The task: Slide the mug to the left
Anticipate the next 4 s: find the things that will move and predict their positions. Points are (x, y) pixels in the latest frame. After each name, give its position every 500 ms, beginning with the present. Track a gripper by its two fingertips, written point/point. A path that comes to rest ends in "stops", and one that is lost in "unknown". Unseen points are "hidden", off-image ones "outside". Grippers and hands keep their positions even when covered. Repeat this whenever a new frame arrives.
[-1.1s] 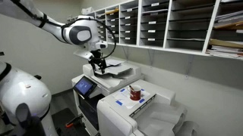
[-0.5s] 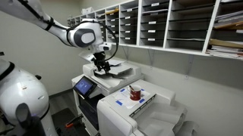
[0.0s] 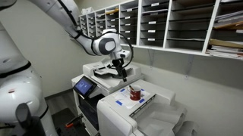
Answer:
red mug: (135, 93) (135, 93) (135, 93) (135, 93) (133, 92) (128, 90) (127, 89) stops
gripper: (125, 81)/(121, 76) (133, 89)/(132, 84) (134, 94)/(135, 90) (135, 95)/(136, 93) (133, 92)/(133, 91) (128, 90)/(128, 89) (126, 89)/(126, 87) (126, 90)/(127, 87) (128, 83)/(128, 77)

